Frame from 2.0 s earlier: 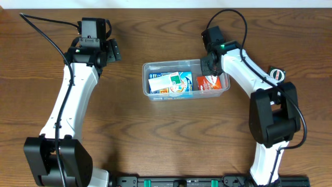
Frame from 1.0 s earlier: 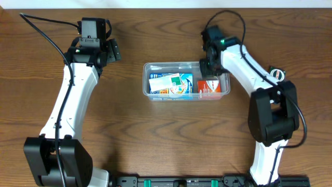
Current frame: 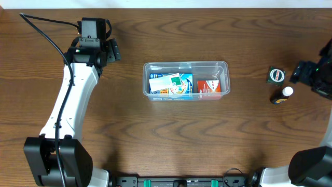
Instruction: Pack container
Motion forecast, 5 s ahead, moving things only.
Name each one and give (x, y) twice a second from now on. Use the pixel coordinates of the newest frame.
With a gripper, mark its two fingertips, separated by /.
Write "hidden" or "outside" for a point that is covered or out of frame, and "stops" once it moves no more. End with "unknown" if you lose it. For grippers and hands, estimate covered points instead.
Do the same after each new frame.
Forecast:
dark bottle with white cap: (281, 96) (281, 96) (281, 96) (281, 96) (281, 96) (281, 96) (280, 96) (278, 98) (257, 62) (233, 64) (210, 65)
robot's right gripper: (293, 81)/(319, 93) (282, 86)/(305, 95) (282, 85)/(302, 91) (281, 85)/(300, 90) (280, 89)/(295, 92) (282, 89)/(293, 92) (283, 90)/(289, 91) (283, 91)/(289, 93) (257, 52)/(264, 52) (217, 46)/(223, 46) (206, 55)/(212, 55)

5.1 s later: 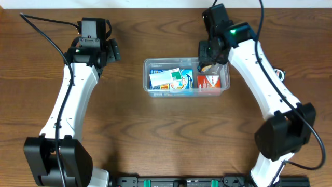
robot's right gripper: (206, 57)/(212, 57) (206, 61)/(212, 62) (208, 59)/(214, 60) (207, 61)/(213, 62) (207, 63)/(213, 64) (205, 63)/(216, 65) (217, 55)/(232, 58) (280, 57)/(304, 67) (275, 70)/(300, 78) (271, 69)/(294, 76) (270, 68)/(294, 75)

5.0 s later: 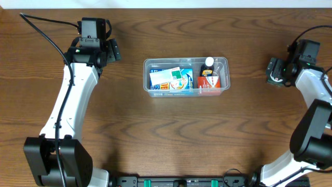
dark green box with round logo: (276, 76) hidden (276, 76) hidden hidden hidden hidden hidden hidden (209, 82) (209, 82)
robot's right gripper: (270, 68)/(294, 75) (267, 74)/(288, 80) (269, 73)/(287, 79) (270, 74)/(285, 78) (270, 76)/(282, 80) (263, 58)/(277, 62) (208, 65)/(223, 64) (203, 77)/(218, 77) (201, 82)/(216, 82) (200, 80)/(219, 80) (227, 80)/(258, 78)

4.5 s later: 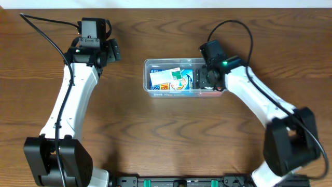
robot's left gripper: (84, 54)/(110, 49) (84, 54)/(110, 49) (84, 54)/(110, 49) (84, 54)/(110, 49) (84, 54)/(110, 49) (84, 54)/(110, 49) (84, 54)/(110, 49) (84, 54)/(110, 49) (84, 54)/(110, 49) (84, 55)/(110, 50) (73, 58)/(103, 51)
robot's right gripper: (200, 80)/(219, 80) (227, 80)/(258, 78) (280, 154)/(313, 147) outside/(327, 176) (244, 143)/(272, 124) (216, 121)/(238, 106) (210, 120)/(231, 107) stops

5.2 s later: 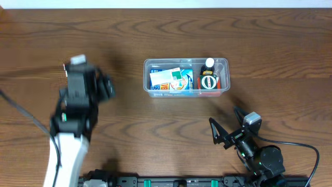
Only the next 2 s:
robot's left gripper: (75, 86)/(104, 79) (79, 109)/(105, 101) (85, 107)/(112, 103) (87, 106)/(115, 104) (88, 106)/(115, 104)

